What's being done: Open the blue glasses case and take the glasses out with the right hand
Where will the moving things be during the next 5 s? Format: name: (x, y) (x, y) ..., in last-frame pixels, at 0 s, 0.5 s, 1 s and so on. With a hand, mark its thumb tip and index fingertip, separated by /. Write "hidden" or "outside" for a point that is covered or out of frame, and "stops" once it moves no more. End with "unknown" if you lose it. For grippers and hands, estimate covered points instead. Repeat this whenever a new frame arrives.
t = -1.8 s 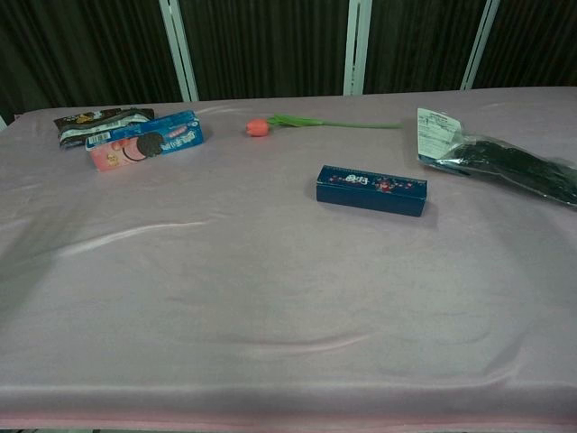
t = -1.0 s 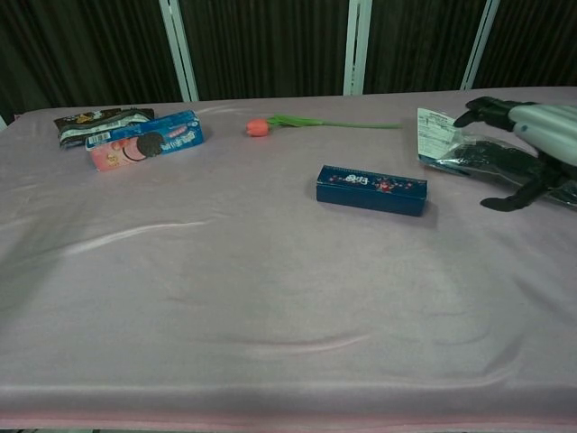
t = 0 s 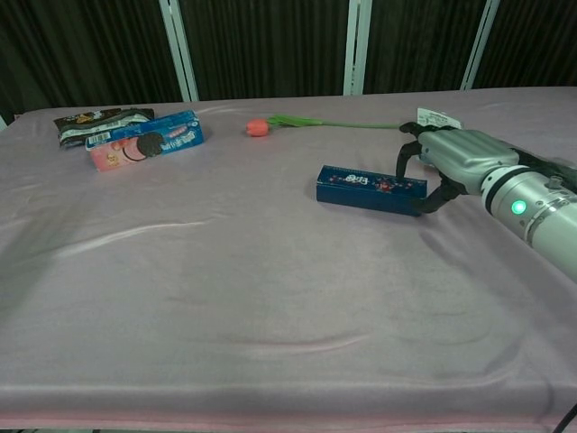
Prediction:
blue glasses case: (371, 190) (372, 190) (372, 187) (370, 180) (370, 182) (370, 182) (370, 182) (369, 183) (355, 188) (332, 214) (346, 236)
wire-rimmed glasses: hidden hidden hidden hidden hidden hidden hidden hidden hidden (346, 223) (360, 221)
right robot hand: (411, 203)/(399, 180) (409, 197)/(399, 181) (407, 186)/(399, 175) (407, 160)/(404, 145) (402, 168)/(397, 127) (379, 183)/(356, 140) (368, 206)/(346, 176) (351, 206)/(335, 176) (329, 216)/(313, 187) (366, 256)/(338, 227) (431, 256)/(398, 229)

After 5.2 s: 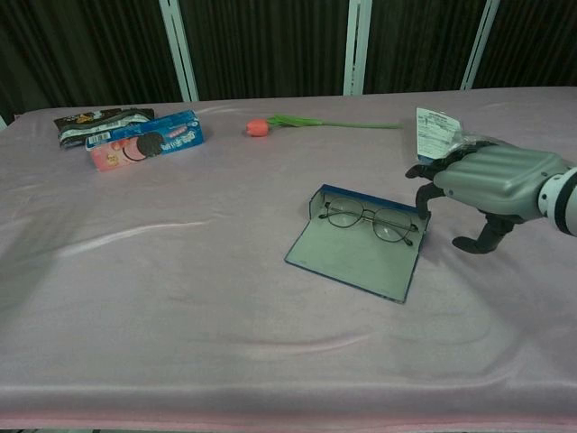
blue glasses case: (360, 241) (379, 234) (379, 234) (379, 234) (379, 233) (380, 233) (372, 227) (370, 207) (373, 205) (399, 181) (443, 171)
wire-rimmed glasses: (369, 219) (369, 212) (369, 212) (369, 212) (369, 211) (370, 211) (363, 205) (363, 186) (386, 218) (405, 226) (409, 227)
right robot hand: (454, 242)/(423, 217) (417, 214)/(396, 192) (400, 189)/(380, 166) (362, 199)/(352, 186) (366, 198)/(360, 186) (368, 198)/(363, 189) (362, 191)/(356, 181) (363, 169)/(357, 154) (366, 168)/(360, 154) (395, 144)/(390, 130) (442, 135)/(437, 121)

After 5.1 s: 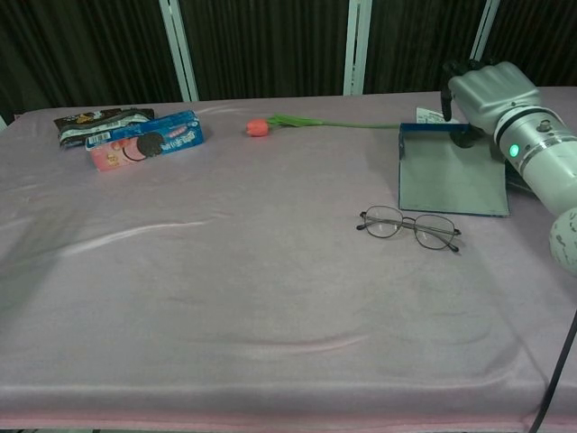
wire-rimmed glasses: (409, 227) (409, 227) (409, 227) (409, 227) (409, 227) (406, 230) (405, 235) (389, 226) (293, 236) (243, 248) (243, 248)
right robot hand: (452, 134)/(447, 120) (437, 144)/(420, 110) (439, 185)/(426, 165) (430, 222)/(421, 206) (416, 229)/(411, 217) (406, 231)/(404, 223) (401, 230)/(402, 226) (386, 223)/(387, 220) (289, 231)/(288, 226) (248, 234)/(236, 212) (279, 220)/(251, 152)

